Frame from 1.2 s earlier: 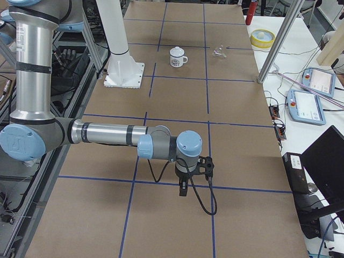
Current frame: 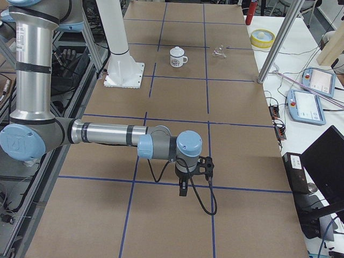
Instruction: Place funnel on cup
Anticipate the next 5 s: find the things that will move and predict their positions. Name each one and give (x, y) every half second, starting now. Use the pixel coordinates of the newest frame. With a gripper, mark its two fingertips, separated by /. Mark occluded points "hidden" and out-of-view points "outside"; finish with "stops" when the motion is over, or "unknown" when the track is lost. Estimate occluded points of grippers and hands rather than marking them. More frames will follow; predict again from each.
right gripper: outside outside outside (198, 11)/(202, 7) (189, 26)/(191, 22) (180, 42)/(180, 38) (178, 45)/(179, 41) (177, 48)/(177, 45) (177, 50)/(177, 47) (177, 51)/(177, 49) (179, 47)/(179, 45)

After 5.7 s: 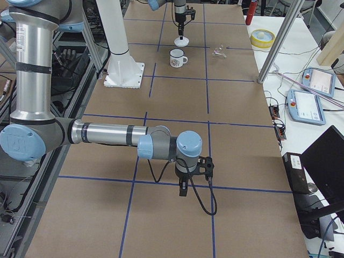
white cup lid: (182, 41) (183, 44) (184, 47) stops
clear funnel: (219, 52) (219, 52) (219, 52) (219, 52) (219, 52) (219, 52) (219, 52) (220, 52) (221, 52) (221, 37) (207, 35)
right gripper: (181, 40)/(182, 38) (182, 43)/(183, 41) (183, 46)/(184, 43) (187, 47)/(188, 45) (196, 43)/(200, 43) (205, 38)/(212, 40) (212, 44)/(219, 45) (217, 49)/(224, 49) (222, 49)/(224, 49) (223, 33)/(225, 32) (210, 33)/(212, 32)

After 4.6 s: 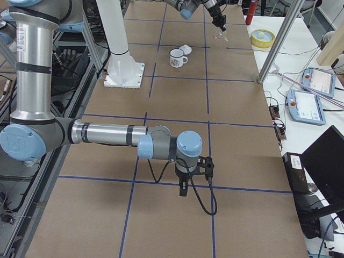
clear funnel: (220, 34) (205, 35) (190, 36) (178, 38) (177, 44) (176, 51) stops
right gripper: (223, 31)/(225, 30) (208, 33)/(210, 33) (192, 36)/(194, 35) (180, 40)/(182, 39) (178, 46)/(180, 45) (175, 52)/(177, 51) (175, 54)/(178, 51) (175, 56)/(179, 52) (182, 47)/(184, 44) (193, 34)/(194, 32) (206, 17)/(207, 15)

